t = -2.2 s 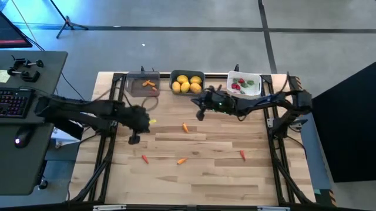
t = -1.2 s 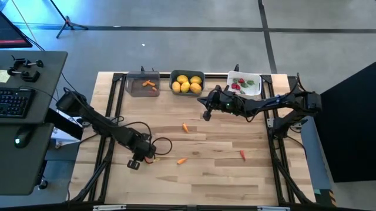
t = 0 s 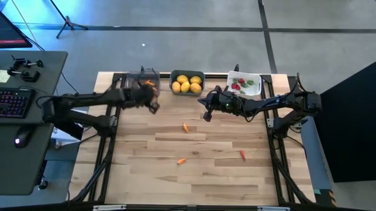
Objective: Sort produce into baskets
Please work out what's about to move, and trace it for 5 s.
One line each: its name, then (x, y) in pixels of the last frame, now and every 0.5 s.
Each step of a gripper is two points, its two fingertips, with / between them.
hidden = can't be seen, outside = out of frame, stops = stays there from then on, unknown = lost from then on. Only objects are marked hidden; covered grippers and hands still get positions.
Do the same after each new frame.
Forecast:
orange toy carrot: (186, 128) (186, 128) (186, 128) (186, 128) (186, 128) (178, 117) (166, 100) (156, 86) (152, 87) (153, 85) (156, 86)
robot's left gripper: (152, 99)/(152, 99) (147, 84)/(147, 84) (149, 83)/(153, 85) (157, 83)/(159, 85) (153, 85)/(155, 87) (153, 93)/(154, 95) (150, 90)/(151, 93) (149, 91)/(150, 94) stops
robot's right gripper: (198, 100)/(198, 100) (198, 100)/(198, 100) (199, 103)/(199, 103) (189, 119)/(192, 115) (183, 127)/(185, 124) (184, 127)/(185, 126) (170, 103)/(170, 103) (155, 83)/(155, 83) (151, 82)/(151, 82) (153, 82)/(154, 81) (152, 87)/(153, 85)

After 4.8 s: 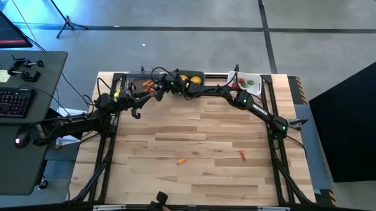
red toy carrot: (243, 155) (243, 155) (243, 155) (243, 155) (243, 155) (224, 143) (201, 127) (177, 111) (159, 91) (153, 87) (153, 87)
robot's right gripper: (152, 86)/(154, 83) (159, 90)/(159, 90) (190, 107)/(190, 107) (228, 144)/(228, 144) (240, 153)/(244, 151) (240, 155)/(242, 154) (212, 138)/(212, 138) (178, 112)/(178, 112) (160, 91)/(160, 91) (156, 83)/(156, 83) (156, 85)/(157, 84)

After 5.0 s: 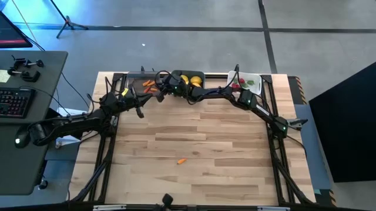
robot's left gripper: (152, 94)/(152, 94) (153, 95)/(153, 95) (158, 103)/(158, 103) (165, 125)/(165, 125) (176, 149)/(176, 152) (180, 160)/(181, 165) (177, 158)/(178, 162) (177, 150)/(177, 151) (159, 107)/(159, 107) (144, 88)/(144, 88) (143, 85)/(145, 87)
robot's right gripper: (156, 85)/(157, 84) (155, 87)/(158, 84) (180, 93)/(180, 93) (194, 102)/(194, 102) (196, 105)/(196, 105) stops

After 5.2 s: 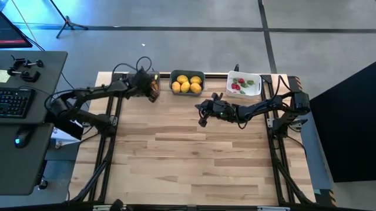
robot's left gripper: (149, 87)/(151, 89) (162, 94)/(162, 94) (159, 101)/(159, 101) (155, 105)/(155, 105) (150, 105)/(150, 105) (145, 101)/(145, 101) stops
robot's right gripper: (195, 106)/(195, 106) (199, 102)/(199, 102) (203, 105)/(203, 105) (220, 106)/(220, 106) (234, 104)/(234, 104) (241, 101)/(241, 101) stops

